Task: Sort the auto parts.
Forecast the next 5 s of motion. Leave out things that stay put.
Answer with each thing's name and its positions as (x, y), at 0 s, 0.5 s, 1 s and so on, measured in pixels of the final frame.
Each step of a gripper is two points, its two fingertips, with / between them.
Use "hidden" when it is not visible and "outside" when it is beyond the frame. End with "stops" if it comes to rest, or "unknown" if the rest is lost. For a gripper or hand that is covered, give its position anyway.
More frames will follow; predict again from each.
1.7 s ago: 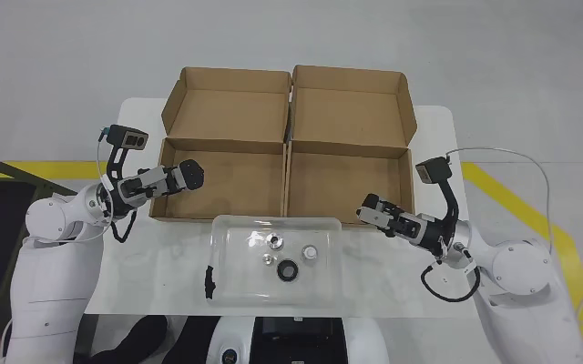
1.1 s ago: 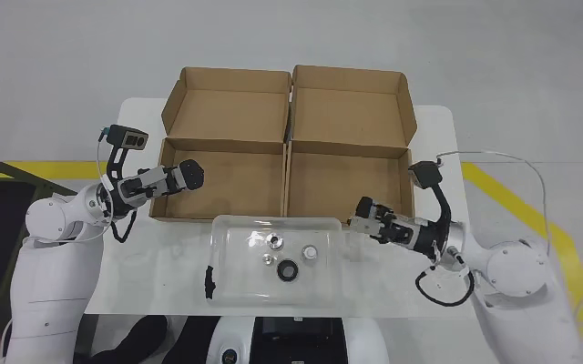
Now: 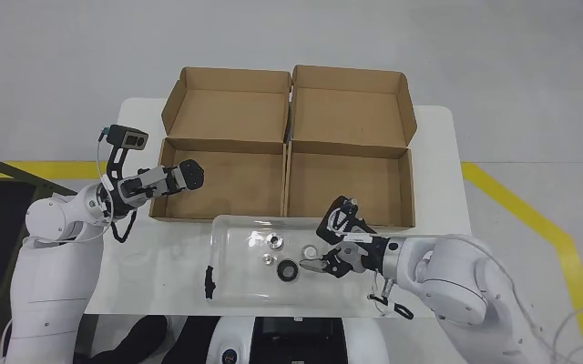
small white bottle: (310, 254) (310, 254) (310, 254) (310, 254) hidden hidden hidden (298, 218) (307, 196) (313, 182) (314, 183)
robot's right gripper: (301, 268)/(334, 210) (304, 277)/(329, 214) (310, 290)/(323, 225) (305, 283)/(314, 231) (303, 273)/(310, 239) (304, 263)/(308, 244) (302, 269)/(306, 248) (291, 249)/(298, 227) (299, 195)/(309, 176) (307, 181)/(317, 167) (307, 184)/(317, 171)

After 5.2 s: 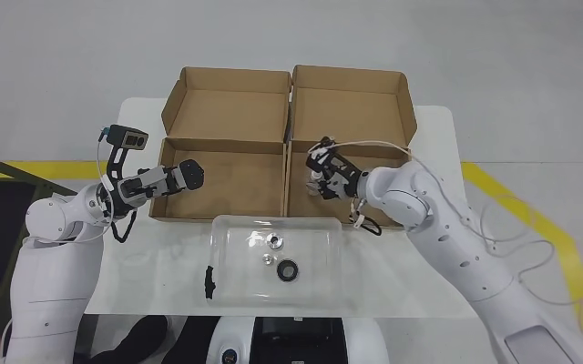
robot's left gripper: (204, 170)/(164, 170) (204, 170)/(164, 170) (204, 170)/(164, 170) (204, 170)/(164, 170) (204, 170)/(164, 170) (204, 170)/(164, 170) (204, 170)/(164, 170) (202, 169)/(163, 169) (160, 172)/(116, 169) (153, 169)/(107, 167) (153, 169)/(107, 167)
robot's right gripper: (308, 185)/(317, 172) (307, 189)/(319, 173) (294, 206)/(325, 157) (274, 259)/(294, 189) (266, 295)/(280, 224) (258, 295)/(267, 241) (256, 284)/(262, 251) (254, 284)/(261, 247) (256, 283)/(261, 248) (259, 278)/(264, 247) (261, 277)/(266, 247)

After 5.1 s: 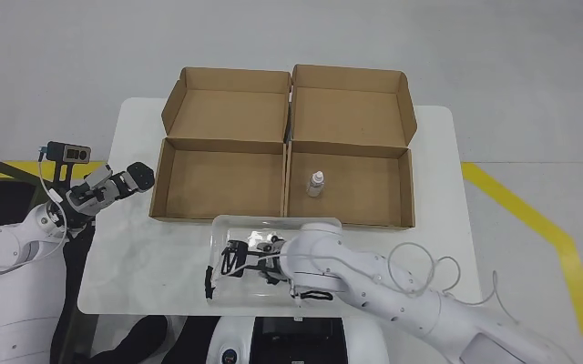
robot's right gripper: (262, 276)/(267, 246) (263, 270)/(267, 249) (256, 266)/(257, 260) (247, 269)/(248, 263) (271, 241)/(273, 235) (321, 206)/(324, 201) (345, 188)/(348, 184) (346, 186)/(350, 183) (342, 187)/(345, 184) (326, 199)/(357, 165) (310, 228)/(343, 175)

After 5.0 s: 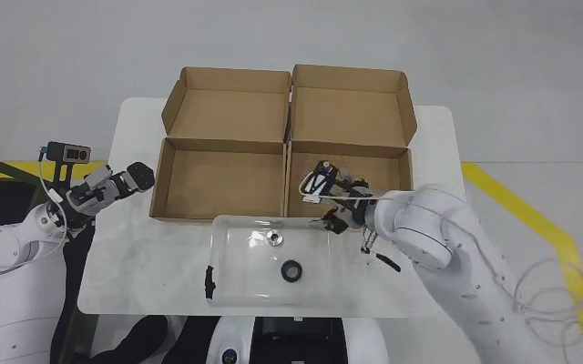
robot's right gripper: (310, 228)/(343, 175) (289, 280)/(312, 215) (285, 295)/(302, 235) (286, 289)/(300, 242) (287, 288)/(300, 249) (287, 288)/(298, 253) (286, 284)/(293, 259) (285, 279)/(291, 257) (289, 281)/(300, 250) (281, 294)/(298, 238) (282, 276)/(289, 253)

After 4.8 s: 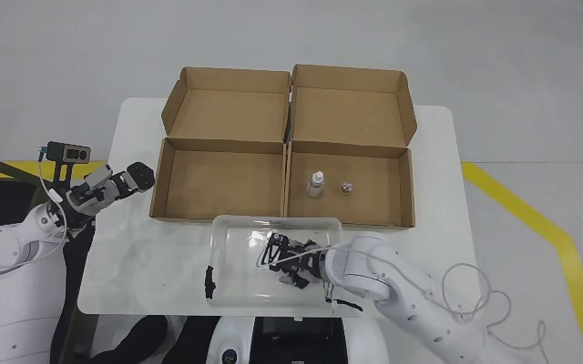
black cylindrical part: (289, 267) (286, 267) (276, 260) (261, 229) (246, 200) (237, 182) (237, 179) (236, 181) (235, 184) hidden (237, 186)
robot's right gripper: (281, 284)/(294, 243) (279, 278)/(285, 254) (265, 275)/(271, 248) (247, 243)/(254, 216) (236, 206)/(242, 180) (232, 189)/(240, 167) (230, 187)/(239, 167) (231, 190)/(239, 171) (225, 205)/(242, 163) (208, 218)/(226, 161) (219, 241)/(236, 176)

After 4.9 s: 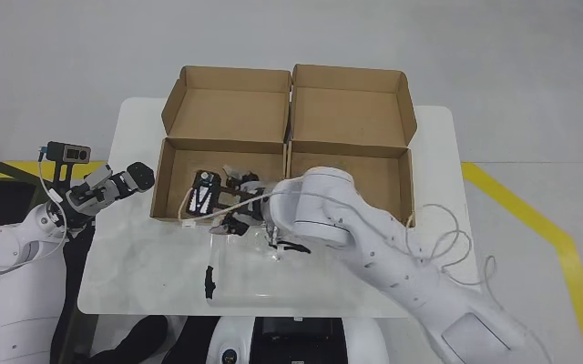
robot's right gripper: (214, 236)/(231, 171) (249, 263)/(267, 195) (278, 278)/(295, 213) (281, 281)/(293, 223) (276, 284)/(285, 230) (272, 280)/(279, 229) (267, 273)/(271, 234) (265, 261)/(268, 236) (262, 262)/(264, 243) (244, 271)/(245, 250) (229, 250)/(231, 228)

